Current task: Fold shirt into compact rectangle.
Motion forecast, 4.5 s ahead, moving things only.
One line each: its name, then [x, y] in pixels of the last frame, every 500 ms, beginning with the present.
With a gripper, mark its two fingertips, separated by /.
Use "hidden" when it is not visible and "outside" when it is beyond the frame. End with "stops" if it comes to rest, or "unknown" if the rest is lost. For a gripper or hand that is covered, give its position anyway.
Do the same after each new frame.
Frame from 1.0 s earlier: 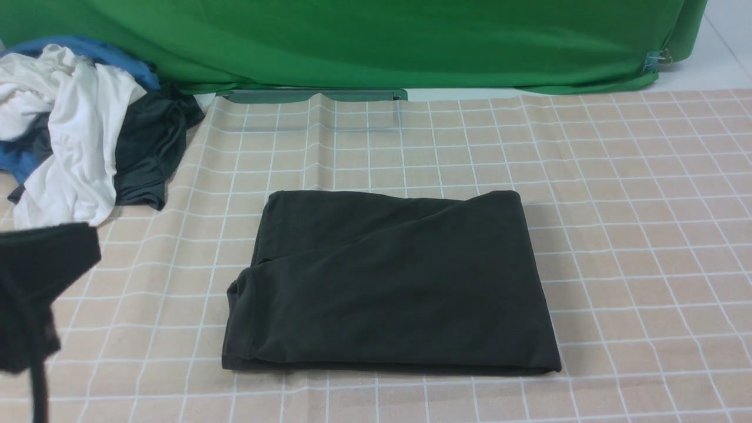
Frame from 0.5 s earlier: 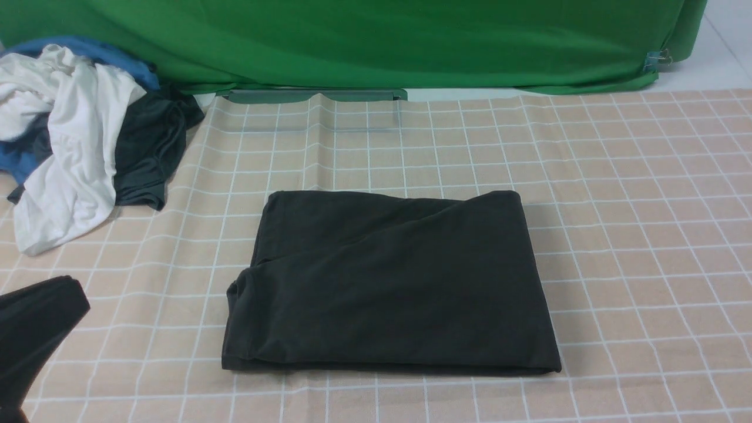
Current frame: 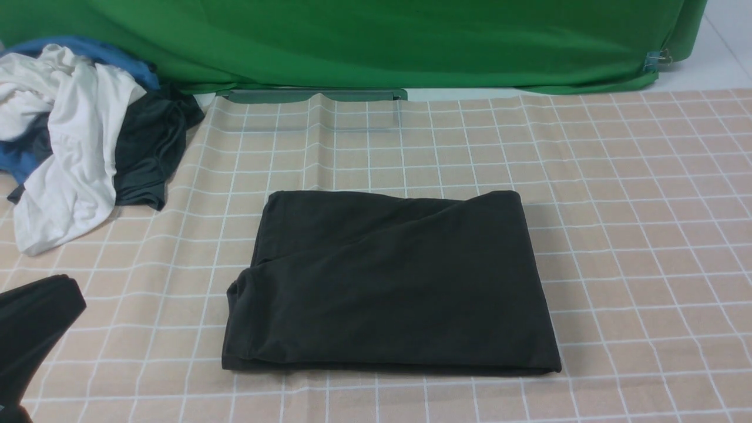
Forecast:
robot's left gripper: [66, 293]/[68, 294] [44, 281]/[47, 282] [34, 343]/[37, 343] [41, 354]/[44, 354] stops

